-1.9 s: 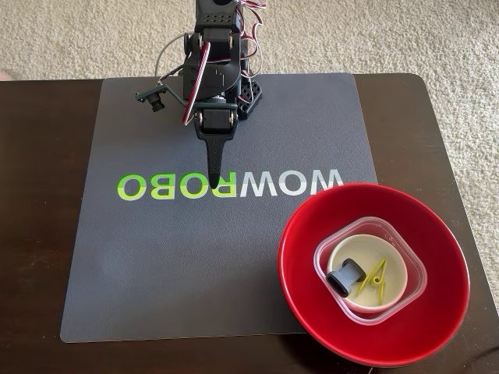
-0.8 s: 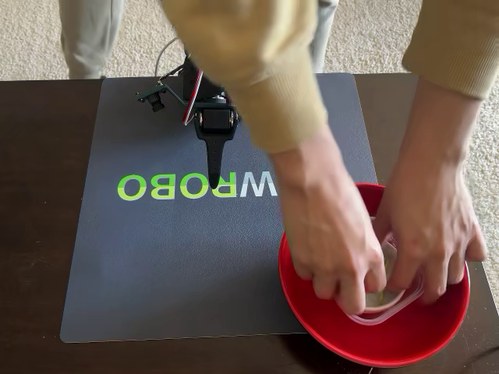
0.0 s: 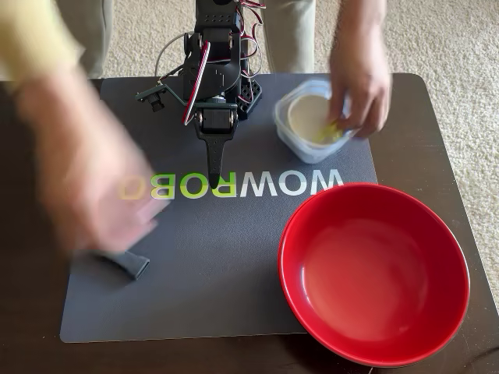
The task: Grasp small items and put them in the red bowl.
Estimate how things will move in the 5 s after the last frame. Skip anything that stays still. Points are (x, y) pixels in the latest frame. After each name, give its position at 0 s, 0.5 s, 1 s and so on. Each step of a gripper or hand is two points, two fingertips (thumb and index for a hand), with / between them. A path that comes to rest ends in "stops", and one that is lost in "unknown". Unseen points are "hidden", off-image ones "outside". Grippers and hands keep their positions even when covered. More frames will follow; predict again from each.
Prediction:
clear plastic container: (315, 122) (307, 133) (302, 140) stops
small white bowl: (315, 122) (306, 131) (263, 170) (194, 244) (187, 255) stops
yellow-green wire clip: (331, 131) (351, 119) (361, 125) (342, 157) (284, 198) (272, 206) stops
black robot gripper: (214, 184)/(214, 189) (214, 184)/(214, 189) (214, 184)/(214, 189) (214, 184)/(214, 189) (214, 184)/(214, 189) (214, 184)/(214, 189) (214, 184)/(214, 189) (214, 184)/(214, 189) (218, 183)/(218, 188) (184, 194)/(182, 203) (157, 205)/(154, 223)
human hand on the left: (136, 214)/(152, 226) (249, 158)/(260, 164) (277, 146)/(281, 156) (203, 202)/(203, 220) outside outside outside outside outside outside outside
human hand on the right: (332, 121)/(342, 128) (345, 109)/(357, 113) (353, 114)/(366, 118) (350, 148)/(358, 155) (292, 186)/(309, 199) outside outside outside outside outside outside

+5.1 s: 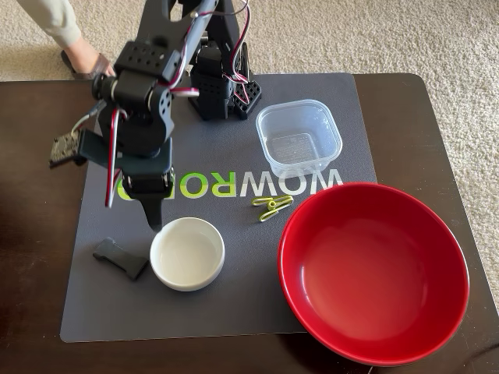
small white bowl: (187, 255) (197, 249) (220, 235) (272, 233) (351, 238) (373, 253) (375, 258) stops
black rubber sleeve: (121, 259) (121, 259) (121, 259) (121, 259) (121, 259) (121, 259) (121, 259) (121, 259) (121, 259) (121, 258) (125, 250)
black robot gripper: (158, 209)/(156, 231) (174, 219)/(177, 238) (201, 207)/(205, 216) (249, 202)/(255, 208) (336, 214)/(343, 217) (358, 225)/(405, 238) (275, 213)/(323, 245) (179, 204)/(175, 242) (122, 211)/(84, 251) (126, 237)/(109, 265) (129, 247)/(125, 262)

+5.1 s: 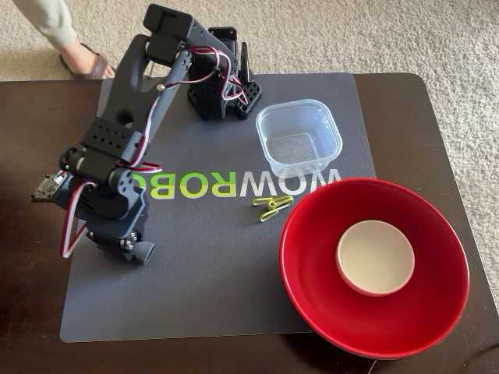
large red bowl: (374, 268) (374, 268) (374, 268) (374, 268) (374, 268) (374, 268) (367, 257) (374, 268) stops
small white bowl: (375, 258) (375, 258) (375, 259) (374, 259) (374, 259) (374, 259) (366, 252) (366, 259) stops
black rubber sleeve: (126, 247) (205, 244) (283, 241) (362, 238) (363, 236) (363, 236) (353, 230) (356, 235) stops
black robot gripper: (129, 245)/(126, 259) (210, 236)/(236, 247) (291, 227)/(346, 236) (371, 218)/(456, 224) (313, 196)/(403, 224) (268, 171)/(329, 193) (256, 182)/(305, 213) (245, 169)/(296, 202) (234, 169)/(273, 207) (250, 195)/(275, 230) (268, 194)/(286, 214)

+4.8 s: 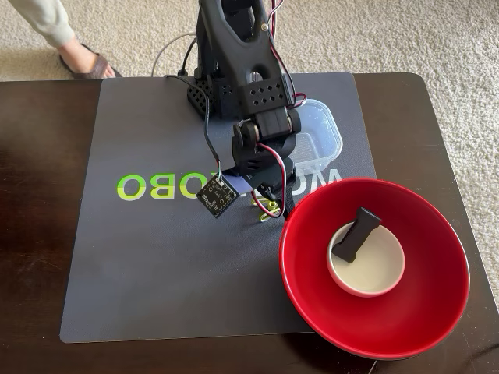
large red bowl: (374, 268) (374, 268) (374, 268) (374, 268) (374, 268) (374, 268) (374, 268) (374, 268) (374, 268) (406, 292) (411, 295)
small white bowl: (366, 259) (366, 259) (366, 259) (366, 259) (366, 259) (366, 259) (366, 259) (366, 259) (366, 259) (397, 292) (403, 298)
black rubber sleeve: (356, 235) (356, 235) (356, 235) (356, 235) (356, 235) (356, 235) (356, 235) (356, 235) (356, 235) (388, 268) (393, 273)
yellow-green wire clip: (272, 206) (262, 201) (238, 204) (235, 205) (233, 202) (226, 198) (217, 193) (225, 192) (260, 204) (332, 220) (356, 267)
black robot gripper: (266, 194)/(289, 220) (271, 194)/(279, 202) (262, 191)/(276, 203) (236, 196)/(250, 222) (232, 192)/(242, 211) (228, 189)/(236, 202) (224, 186)/(229, 194) (232, 184)/(238, 191) (269, 194)/(275, 200) (340, 204)/(349, 212) (357, 224)/(400, 260)

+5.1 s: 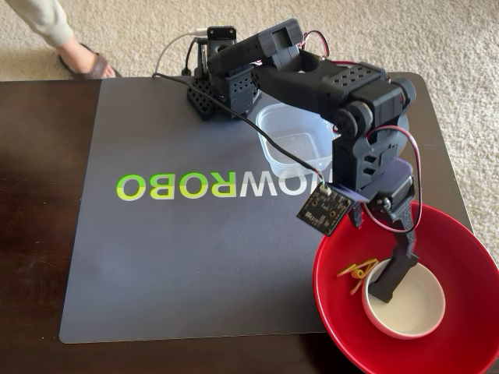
large red bowl: (411, 295) (411, 295) (411, 295) (411, 295) (411, 295) (411, 295) (411, 295) (411, 295) (411, 295) (409, 294) (401, 287)
clear plastic container: (299, 139) (299, 139) (293, 141) (285, 143) (278, 145) (305, 145) (350, 166) (361, 236) (379, 317) (370, 314) (362, 307)
black rubber sleeve: (393, 273) (393, 273) (393, 273) (393, 273) (393, 273) (393, 273) (393, 273) (393, 274) (395, 274) (393, 273) (386, 266)
yellow-green wire clip: (358, 274) (358, 274) (358, 274) (358, 274) (358, 274) (358, 274) (358, 274) (358, 274) (359, 274) (358, 273) (351, 266)
black robot gripper: (358, 227)/(406, 267) (353, 151)/(413, 163) (340, 137)/(388, 142) (325, 139)/(356, 141) (310, 141)/(323, 140) (337, 133)/(348, 135) (379, 144)/(394, 151) (371, 207)/(396, 221) (353, 250)/(426, 274) (346, 232)/(426, 257) (338, 225)/(389, 243)

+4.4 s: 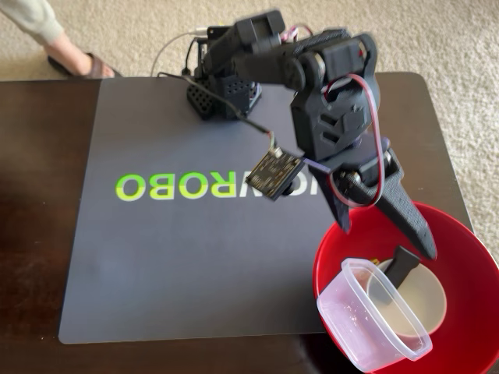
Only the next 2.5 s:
large red bowl: (411, 295) (403, 288) (395, 282) (384, 269) (363, 245) (353, 233)
clear plastic container: (372, 316) (364, 308) (355, 301) (344, 286) (325, 262) (317, 252)
small white bowl: (406, 298) (399, 292) (391, 286) (380, 272) (364, 251) (356, 242)
black rubber sleeve: (395, 274) (387, 267) (380, 260) (371, 247) (355, 228) (348, 221)
yellow-green wire clip: (359, 274) (353, 268) (346, 261) (336, 248) (320, 228) (313, 218)
black robot gripper: (347, 233)/(434, 259) (340, 226)/(396, 246) (333, 220)/(359, 232) (324, 205)/(332, 213) (306, 184)/(314, 192) (298, 174)/(332, 198)

